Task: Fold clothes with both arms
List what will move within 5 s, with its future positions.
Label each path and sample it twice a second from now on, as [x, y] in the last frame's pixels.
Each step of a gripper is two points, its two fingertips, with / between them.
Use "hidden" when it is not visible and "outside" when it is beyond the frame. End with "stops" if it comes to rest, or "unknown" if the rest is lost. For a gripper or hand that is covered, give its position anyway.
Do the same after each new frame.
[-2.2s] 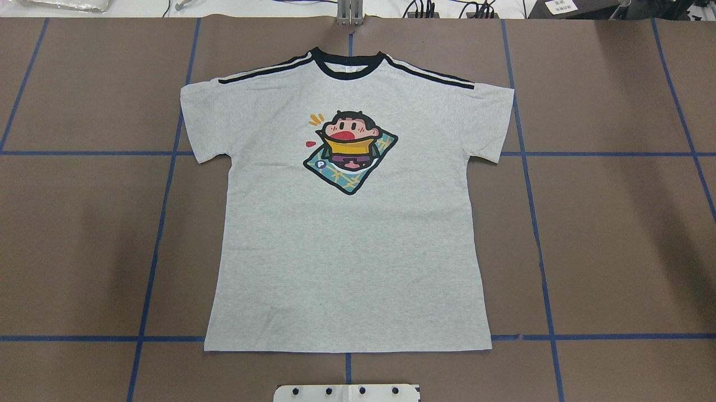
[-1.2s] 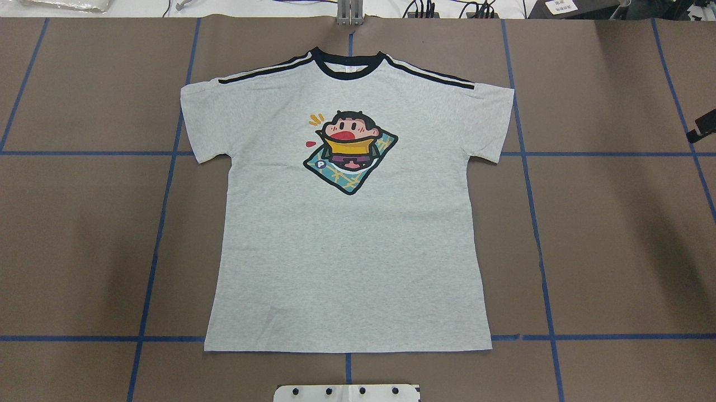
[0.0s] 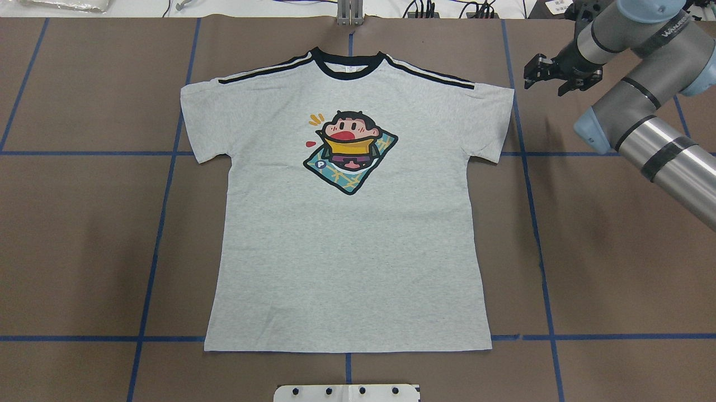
robot's right gripper: [526, 86]/[558, 93] [506, 87]/[536, 95] [493, 81]/[517, 90] [499, 83]/[507, 86] [503, 83]/[503, 83] [508, 84]/[516, 86] [504, 86]/[519, 91] [509, 90]/[512, 91] [506, 86]/[507, 86] [479, 81]/[479, 81] [427, 84]/[427, 84]

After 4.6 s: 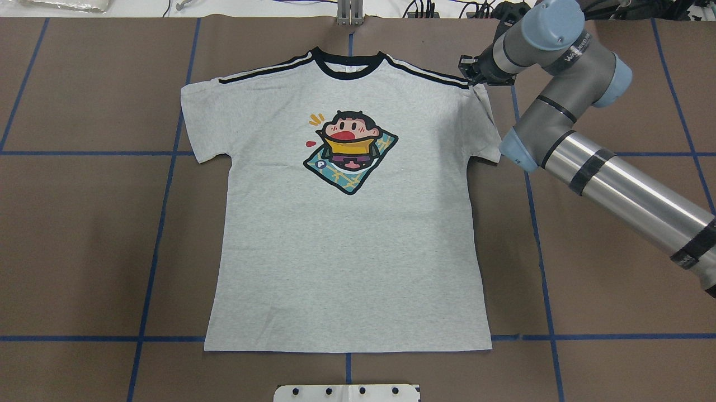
robot's left gripper: outside outside outside outside outside/[8, 125] [60, 106]/[93, 108] [133, 102]/[168, 100] [162, 93]/[194, 90] [171, 91]/[195, 88] [175, 95]/[194, 92] [183, 95]/[191, 94]
robot's right gripper: [468, 82]/[469, 82] [419, 84]/[419, 84] [411, 85]/[411, 85] [411, 85]/[412, 85] [385, 74]/[414, 85] [386, 80]/[422, 94] [428, 96]/[465, 111] [455, 105]/[492, 119] stops

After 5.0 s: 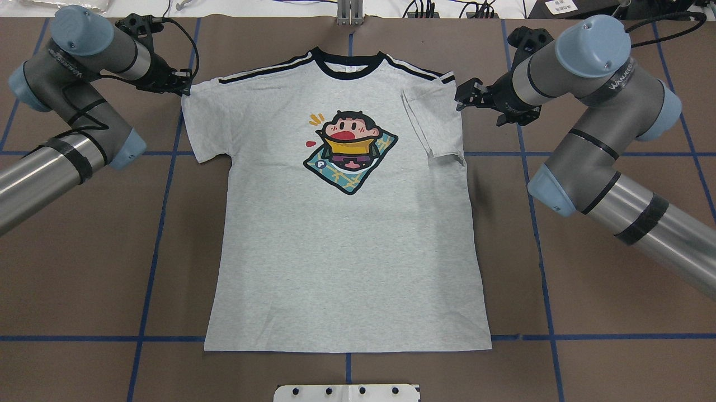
robot's left gripper: [184, 95]/[191, 94] [193, 90]/[194, 90] [224, 73]/[225, 73] [271, 80]/[272, 80] [280, 88]/[281, 87] [283, 91]/[300, 88] [288, 90]/[309, 85] [286, 118]/[307, 112] [278, 136]/[301, 129] [272, 139]/[295, 131] [267, 139]/[291, 132]
robot's right gripper: [459, 108]/[496, 122] [458, 108]/[495, 122] [458, 107]/[495, 121] [459, 108]/[495, 121] [459, 107]/[496, 121] [459, 107]/[496, 121] [463, 109]/[500, 124] [460, 152]/[495, 173] [459, 227]/[495, 253] [468, 292]/[500, 325] [481, 331]/[511, 363]

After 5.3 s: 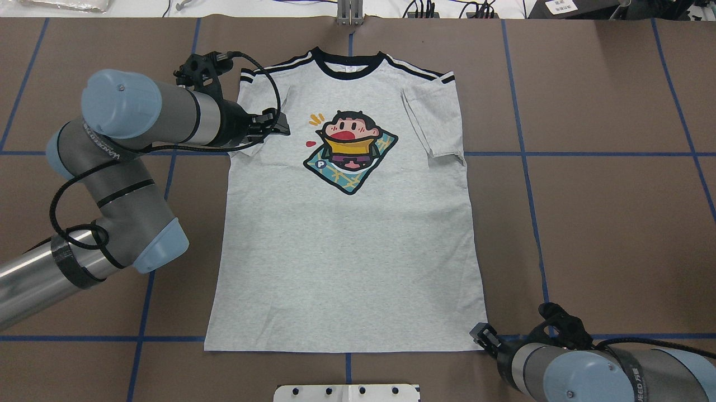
robot's left gripper: [264, 138]/[289, 131] [263, 139]/[288, 131] [259, 141]/[284, 134] [251, 144]/[276, 136] [247, 149]/[272, 141] [248, 242]/[273, 231] [235, 326]/[262, 313] [214, 337]/[241, 325] [204, 342]/[233, 330] [203, 348]/[231, 337] [204, 349]/[227, 340]
robot's right gripper: [479, 338]/[507, 368] [476, 342]/[502, 368] [477, 341]/[500, 365] [479, 343]/[491, 355] [480, 342]/[480, 343] [477, 335]/[477, 336] stops

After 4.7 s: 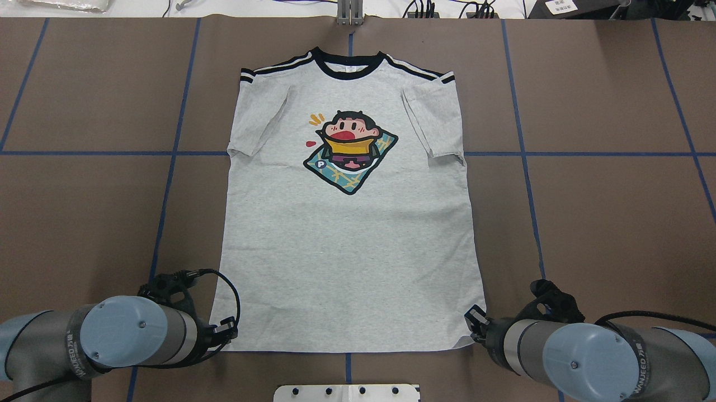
grey cartoon-print T-shirt: [348, 209] [348, 209] [348, 210] [349, 215] [349, 219] [349, 223] [349, 218] [348, 182] [348, 167] [347, 161] [346, 154]
robot's left gripper: [204, 349]/[229, 339] [205, 349]/[224, 341] [213, 346]/[214, 346] [218, 355]/[219, 355] [220, 366]/[221, 365] [213, 368]/[214, 367] [224, 310]/[225, 310] [223, 199]/[224, 199] [219, 151]/[220, 151] [222, 118]/[223, 118] [221, 104]/[221, 104]
robot's right gripper: [475, 334]/[476, 334] [475, 333]/[476, 333] [475, 331]/[476, 331] [474, 338]/[474, 338] [479, 367]/[479, 367] [485, 379]/[485, 380] [487, 323]/[487, 324] [466, 229]/[466, 229] [481, 154]/[481, 155] [470, 109]/[470, 109] [460, 96]/[460, 96]

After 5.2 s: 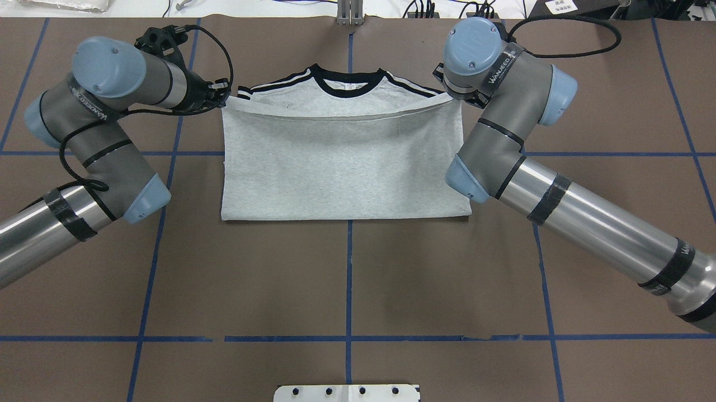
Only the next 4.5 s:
grey cartoon-print T-shirt: [346, 152] [346, 151] [345, 147] [345, 147] [345, 147] [345, 147] [345, 147] [345, 147] [361, 167] [392, 206]
robot's left gripper: [223, 104]/[224, 104] [228, 102]/[228, 101] [220, 101]/[228, 99] [214, 94]/[227, 89] [214, 93]/[227, 87] [213, 93]/[227, 88] [211, 94]/[225, 89] [210, 94]/[224, 89] [212, 93]/[226, 88] [227, 98]/[241, 92]
robot's right gripper: [459, 96]/[459, 96] [458, 96]/[460, 97] [456, 84]/[466, 91] [451, 115]/[468, 129] [449, 181]/[472, 199] [449, 200]/[473, 220] [451, 204]/[468, 218] [457, 208]/[459, 210] [466, 213]/[467, 213] [500, 294]/[501, 294]

